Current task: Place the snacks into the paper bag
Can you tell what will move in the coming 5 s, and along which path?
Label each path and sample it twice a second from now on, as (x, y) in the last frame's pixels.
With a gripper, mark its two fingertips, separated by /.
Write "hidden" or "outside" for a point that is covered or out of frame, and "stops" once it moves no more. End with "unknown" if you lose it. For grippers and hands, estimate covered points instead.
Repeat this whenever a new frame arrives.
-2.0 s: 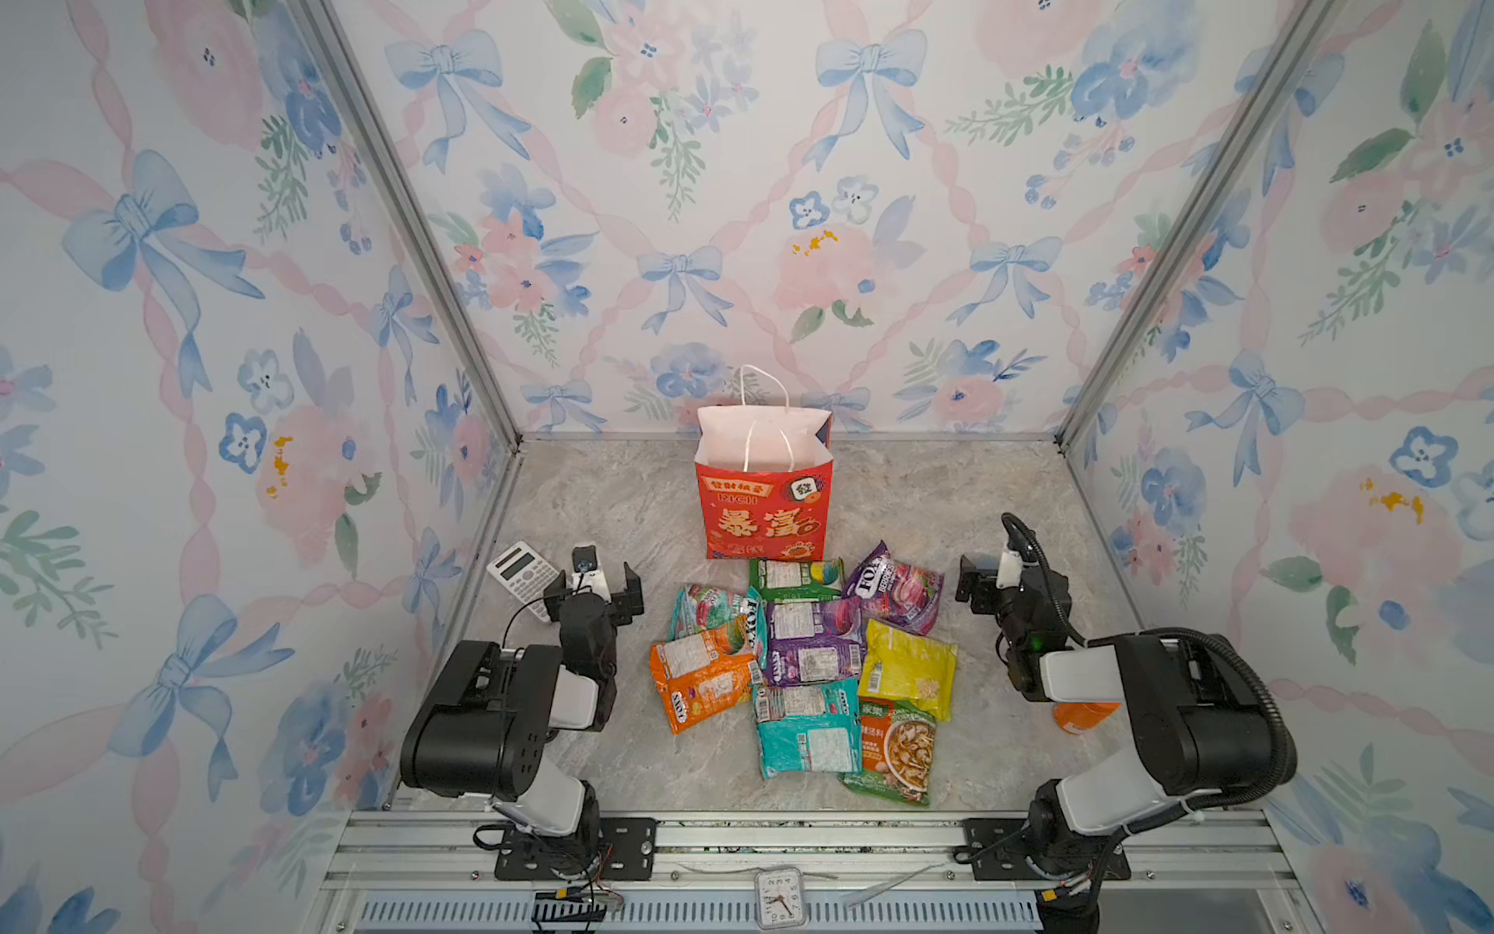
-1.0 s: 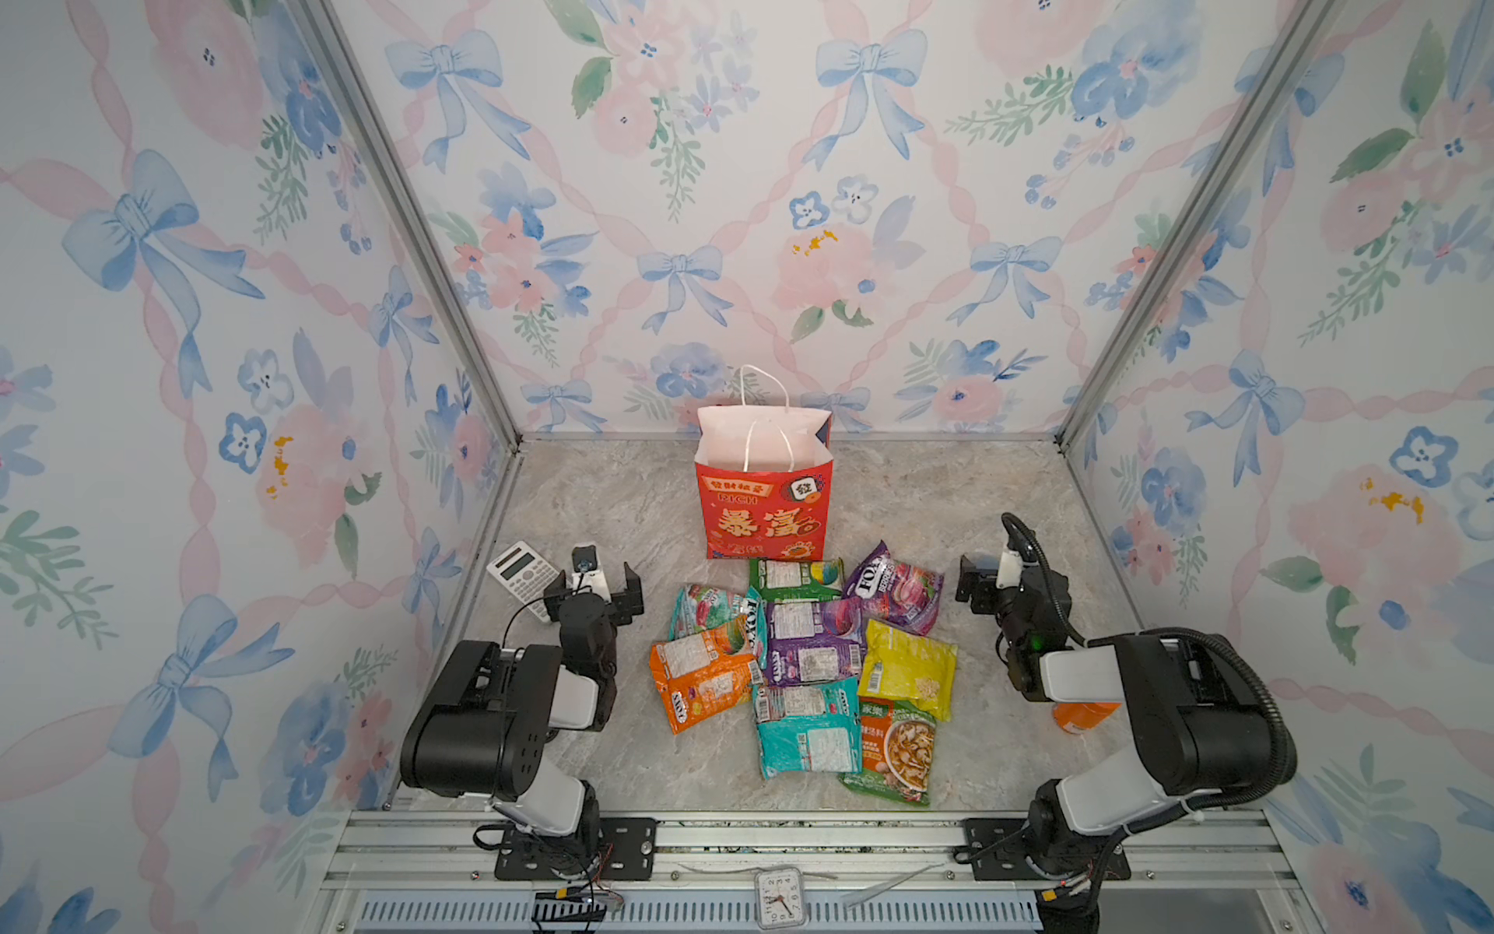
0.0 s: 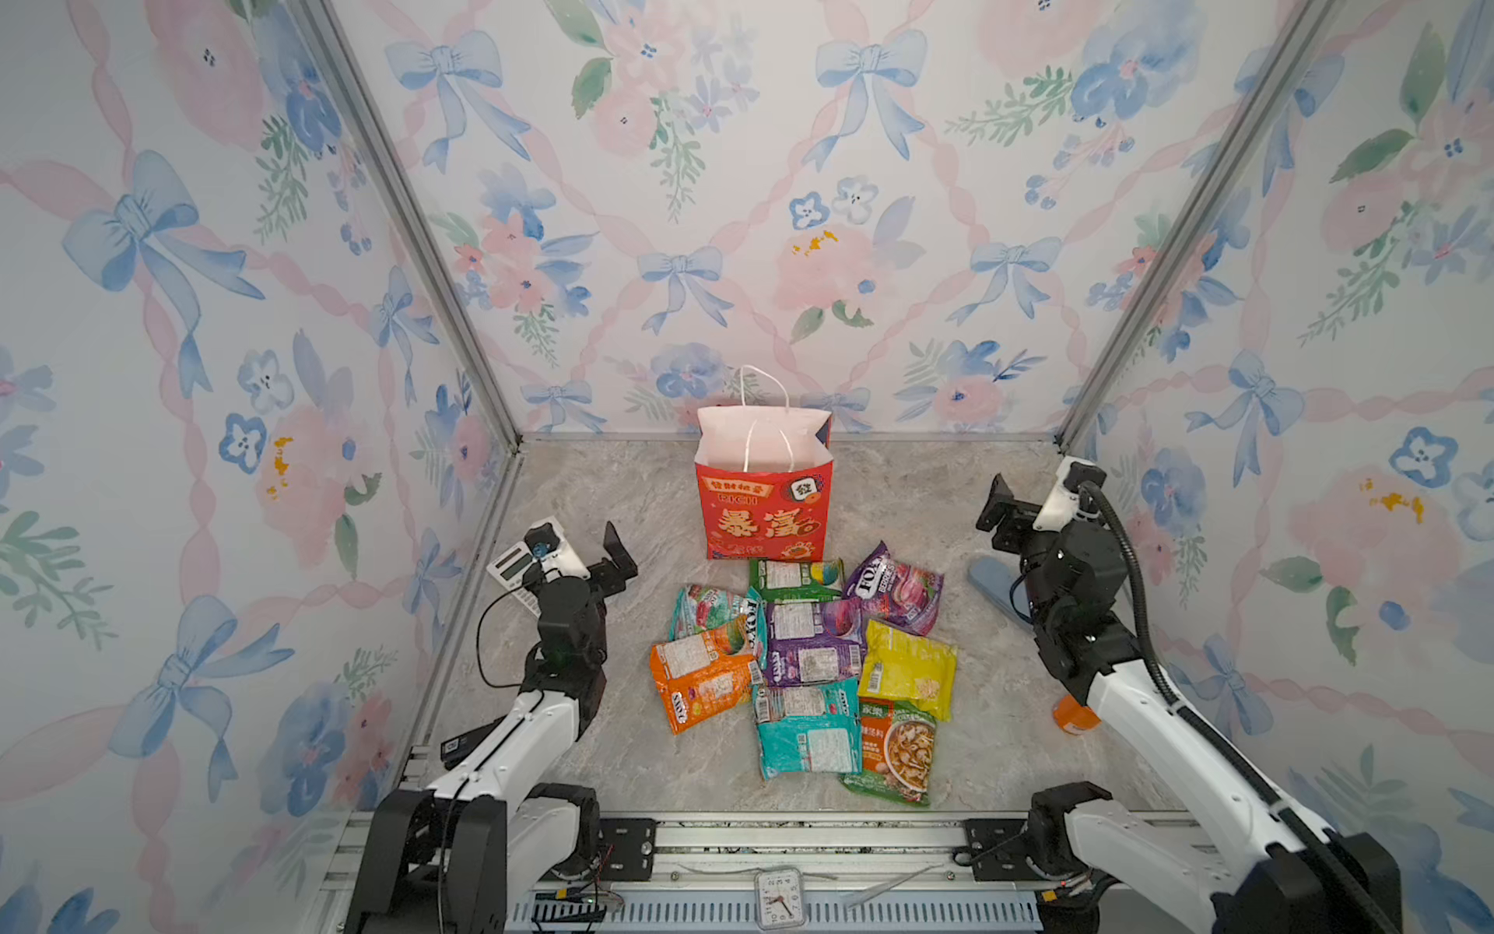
red paper bag: (763, 483) (763, 483) (763, 483) (763, 483) (761, 483) (754, 481) (725, 487) (682, 508) (661, 519) stops
robot's left gripper: (554, 546)/(611, 525) (543, 507)/(597, 481) (608, 406)/(653, 395) (678, 408)/(718, 406) (689, 430)/(718, 433) (697, 433)/(698, 433) (666, 429)/(667, 429) (607, 487)/(608, 487) (588, 512)/(592, 511) (551, 481)/(621, 473) (566, 455)/(627, 457)
robot's right gripper: (1000, 480)/(1066, 494) (982, 513)/(1039, 530) (939, 545)/(997, 552) (919, 566)/(975, 569) (916, 567)/(972, 570) (914, 569)/(969, 572) (904, 574)/(958, 575) (895, 573)/(947, 574) (880, 568)/(931, 569) stops

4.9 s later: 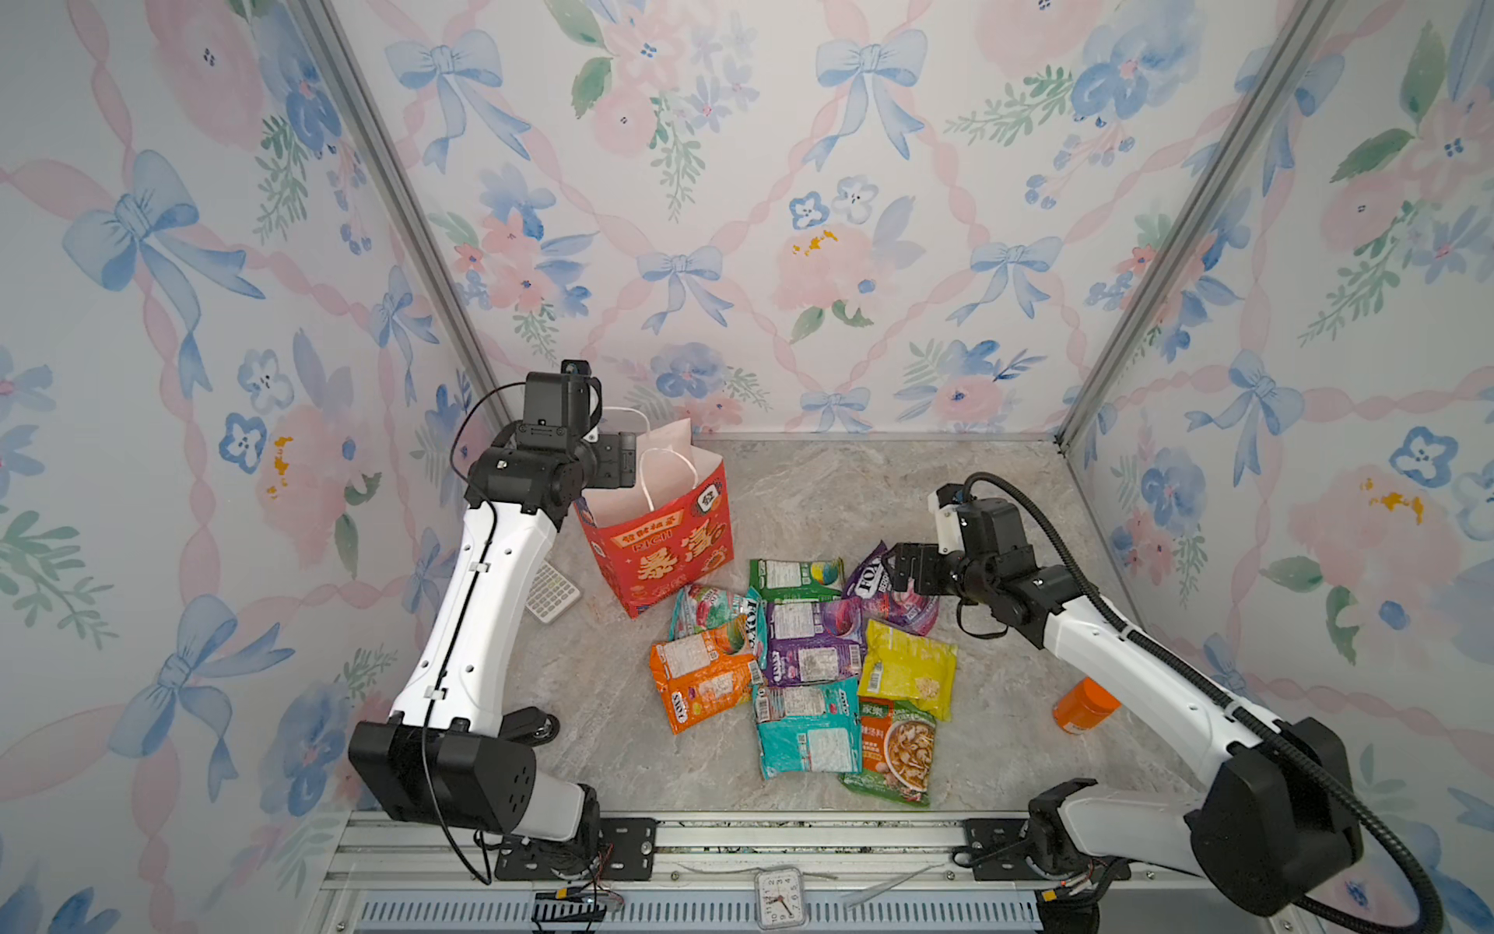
robot's left gripper: (560, 452)/(624, 453) (572, 447)/(628, 450) (589, 451)/(632, 454) (607, 455)/(628, 456) (614, 460)/(623, 460) (599, 462)/(631, 462) (616, 464)/(619, 464) stops
robot's right gripper: (883, 560)/(934, 560) (886, 561)/(938, 562) (886, 561)/(938, 562) (880, 560)/(931, 562) (860, 557)/(908, 558) (829, 577)/(866, 569) (785, 616)/(817, 598) (764, 633)/(792, 614) (750, 654)/(775, 636) (734, 655)/(756, 643) (736, 646)/(742, 643)

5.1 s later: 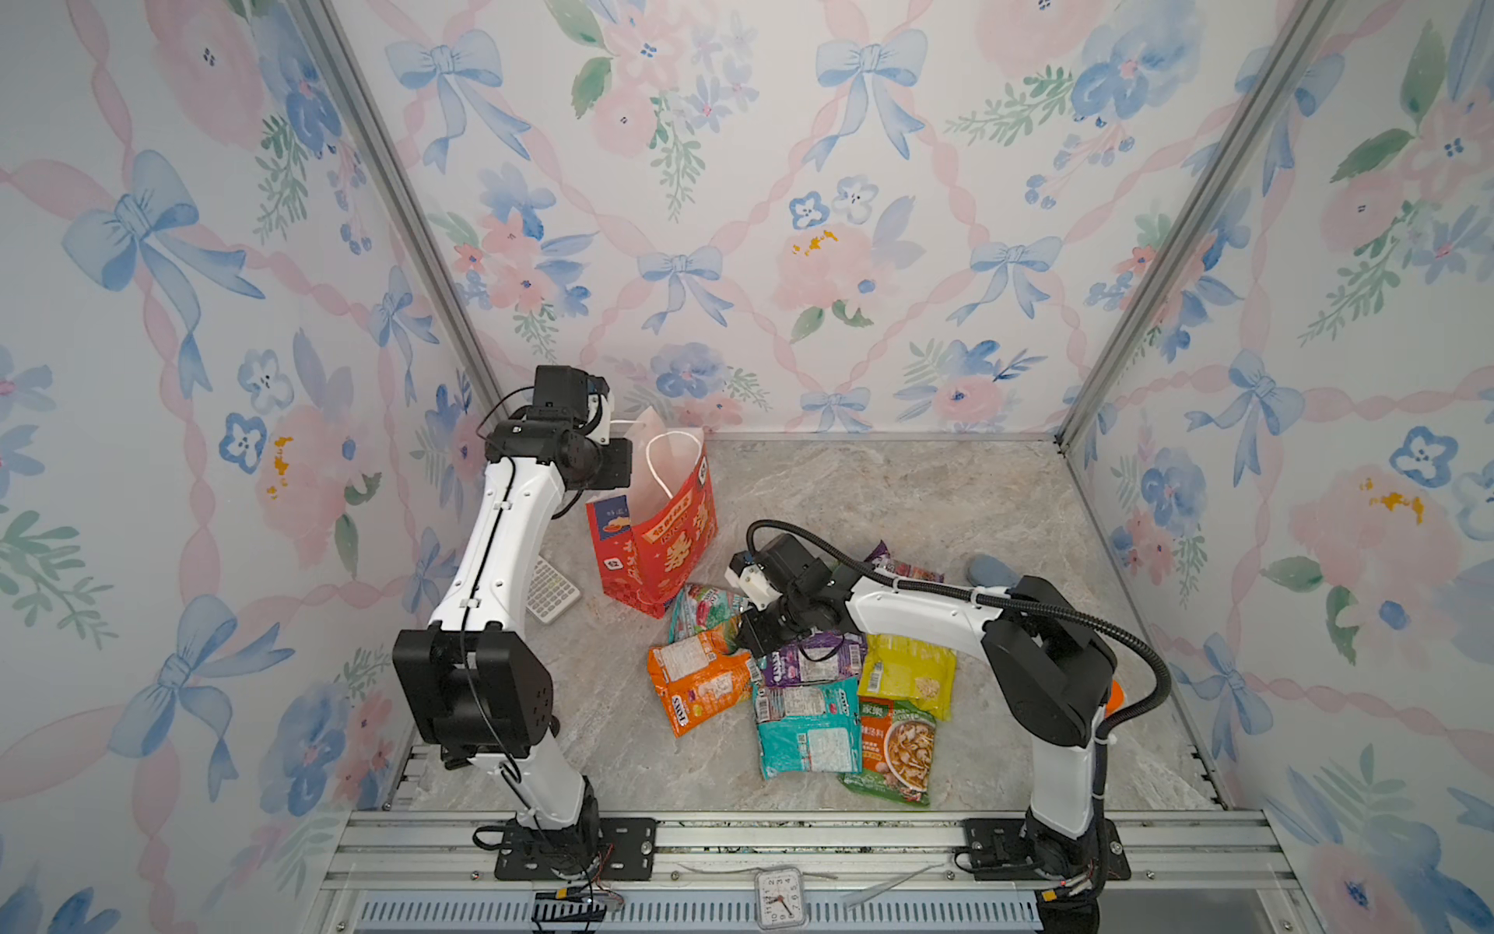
orange snack packet: (703, 677) (703, 675) (703, 675) (705, 672) (753, 624) (787, 560) (800, 471) (763, 432) (712, 409) (712, 445) (706, 473)
robot's left gripper: (620, 471)/(621, 471) (621, 471)/(622, 471) (622, 471)/(622, 471) (623, 471)/(624, 471) (627, 471)/(628, 471) (637, 469)/(637, 469) stops
robot's right gripper: (737, 644)/(739, 643) (732, 632)/(751, 624) (726, 647)/(750, 640) (731, 646)/(734, 646) (780, 605)/(781, 605) (799, 543)/(800, 543) (824, 456)/(825, 455) (804, 385)/(806, 385) (736, 394)/(737, 393) (735, 452)/(736, 451) (727, 459)/(728, 458)

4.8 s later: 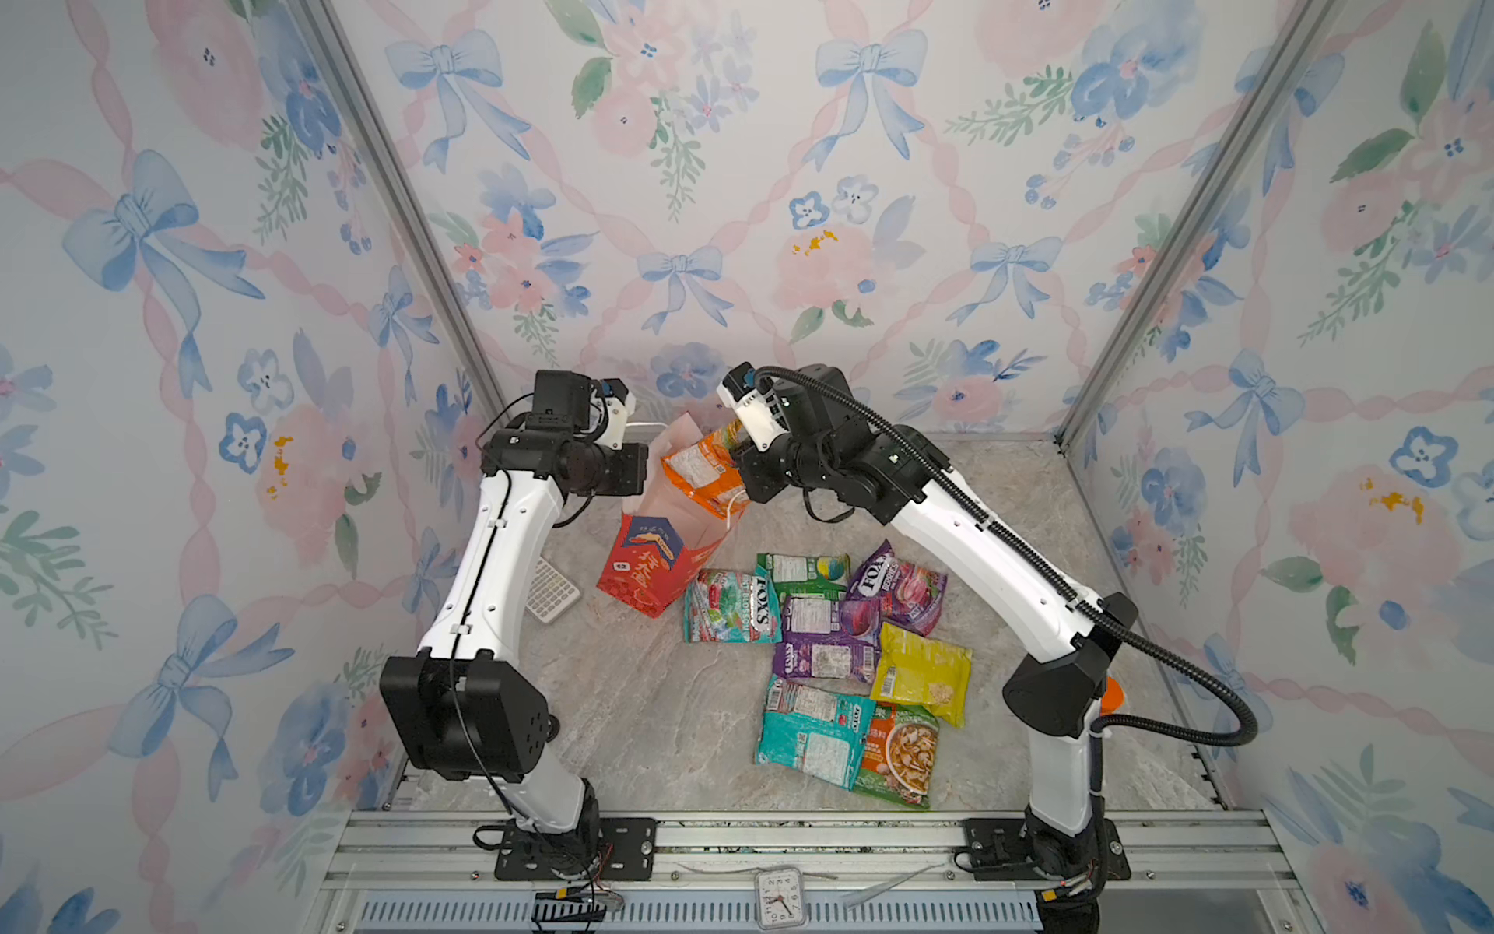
orange snack packet: (712, 467) (693, 486) (679, 493) (673, 494) (668, 497) (666, 523) (664, 544) stops
robot's right gripper: (732, 453)/(733, 453) (711, 472)/(711, 471) (690, 477)/(690, 476) (677, 483)/(678, 482) (661, 479)/(672, 469) (659, 454)/(699, 420) (750, 471)/(807, 435) (822, 575)/(876, 559) (818, 625)/(860, 620) (805, 633)/(834, 631) (767, 615)/(790, 613)

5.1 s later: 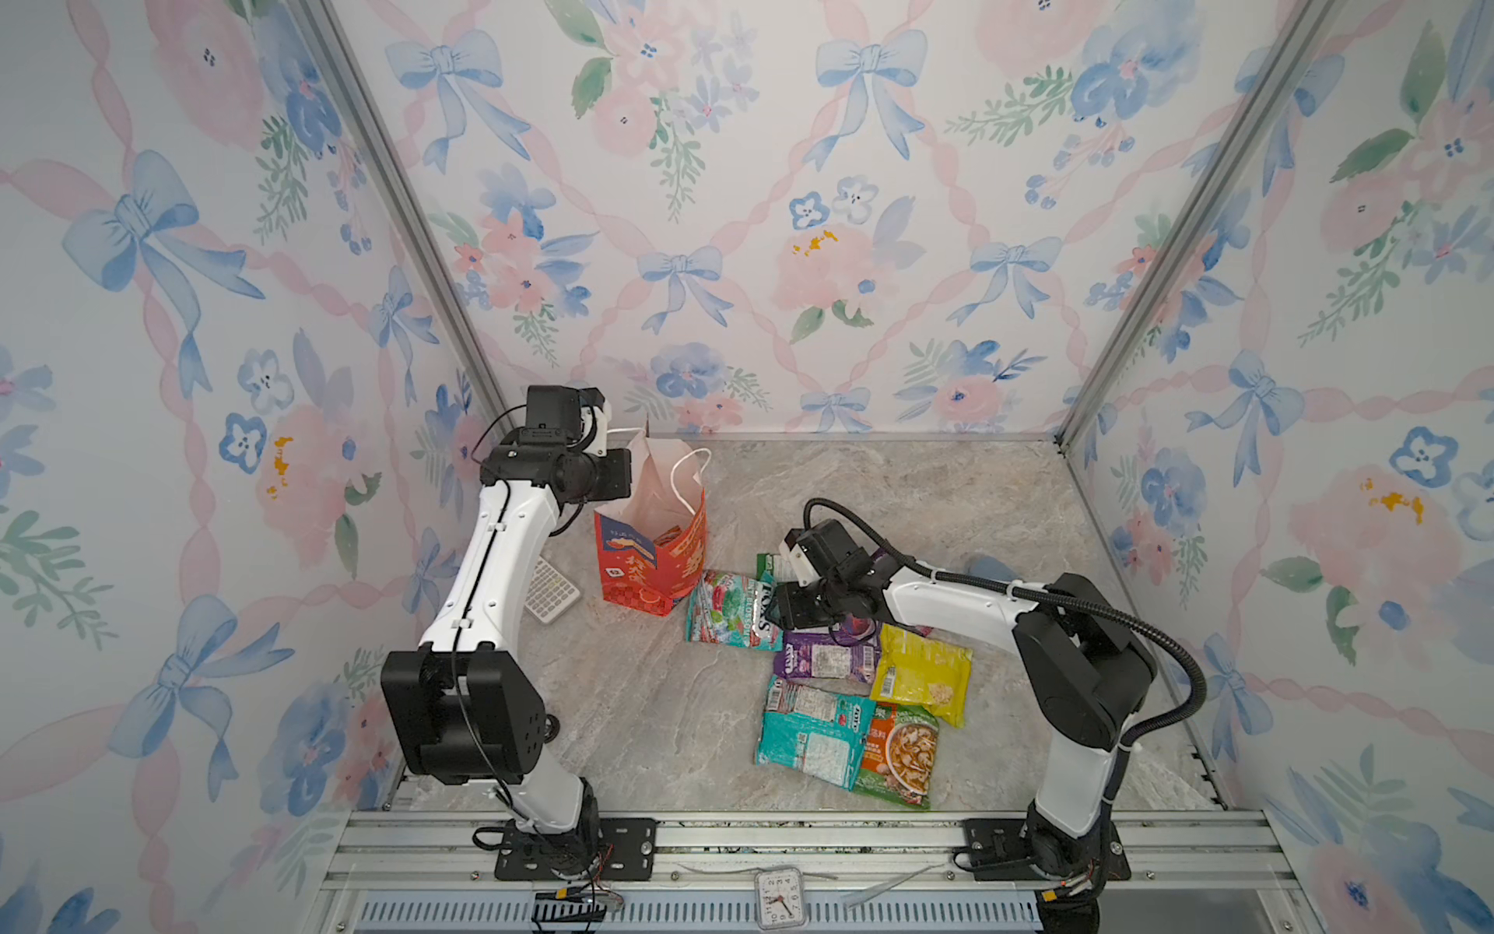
teal Fox's candy packet: (733, 612) (733, 612) (733, 608) (755, 584) (791, 539) (786, 454) (752, 395) (708, 421) (698, 460) (691, 495) (679, 503)
robot's right gripper: (766, 616)/(788, 614) (756, 613)/(777, 611) (761, 608)/(766, 607) (765, 577)/(766, 577) (786, 528)/(787, 528) (786, 438)/(787, 438) (756, 384)/(757, 384) (712, 408)/(713, 407) (701, 451)/(702, 450) (693, 487)/(694, 486) (671, 493)/(671, 492)

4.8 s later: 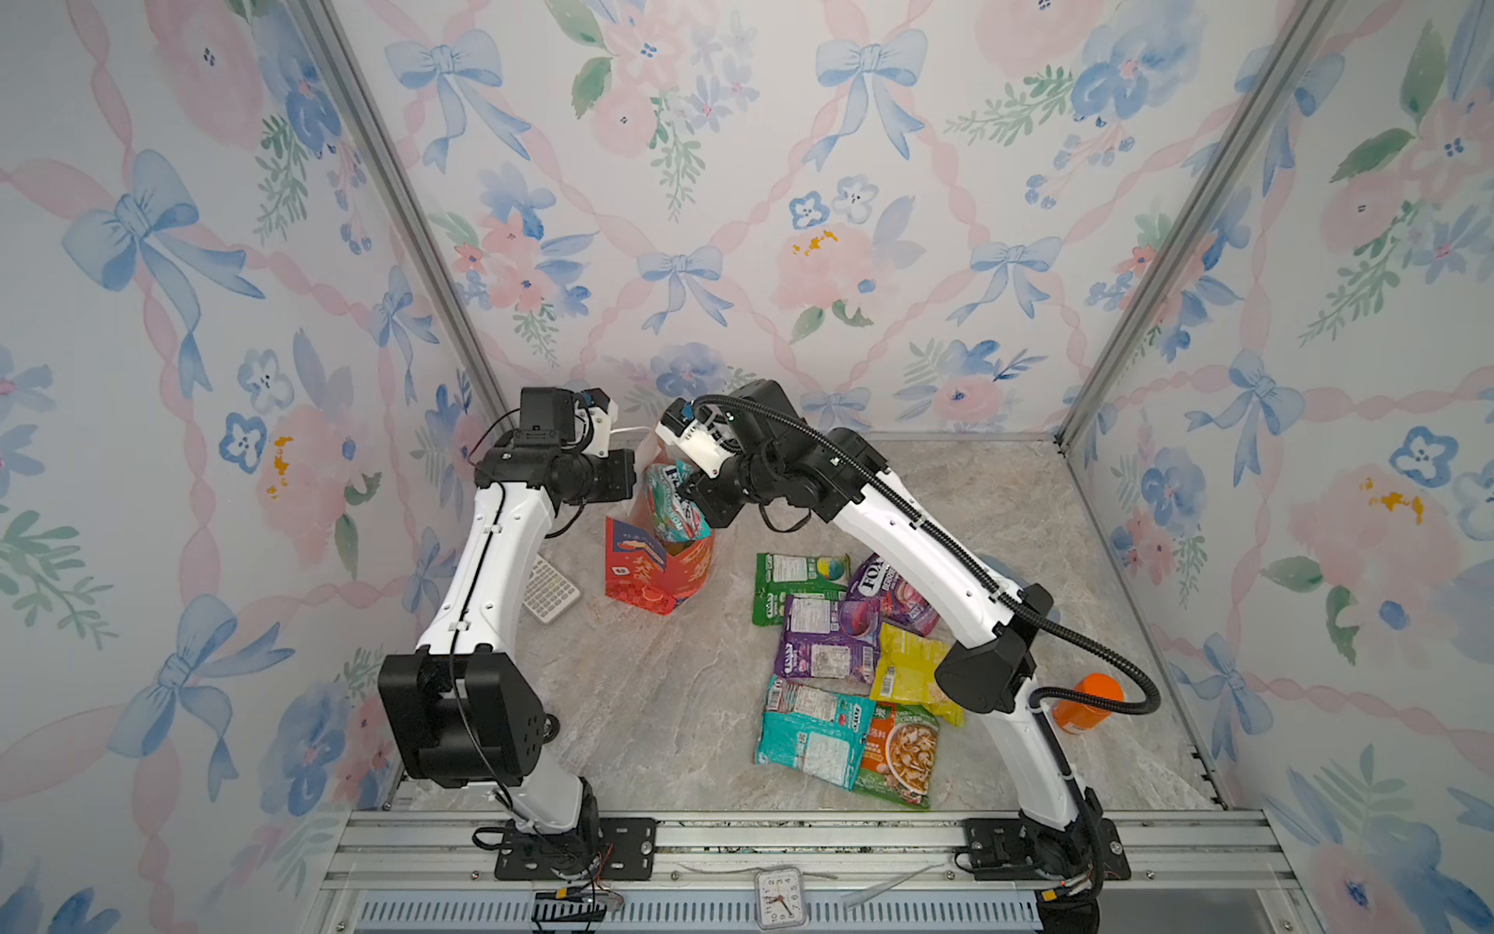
red paper bag: (661, 518) (661, 518) (665, 517) (669, 516) (670, 516) (670, 516) (670, 516) (673, 518) (685, 532) (701, 553) (696, 552)
teal Fox's candy packet: (679, 502) (679, 505) (687, 511) (694, 514) (696, 514) (696, 514) (696, 514) (699, 517) (706, 532) (711, 556) (711, 554)
robot's left gripper: (636, 478)/(637, 478) (634, 478)/(635, 478) (634, 478)/(635, 478) (632, 478)/(633, 478) (633, 478)/(634, 478) (634, 478)/(635, 478) (636, 478)/(636, 478) (642, 479)/(643, 479) (659, 476)/(660, 476) (673, 500)/(674, 500) (663, 507)/(664, 507)
robot's right gripper: (679, 492)/(680, 491) (671, 502)/(671, 501) (655, 489)/(683, 460) (722, 410)/(775, 381) (764, 495)/(798, 488) (727, 501)/(759, 496) (718, 495)/(730, 494) (724, 493)/(725, 493) (724, 495)/(726, 494) (728, 518)/(729, 517) (713, 509)/(738, 505)

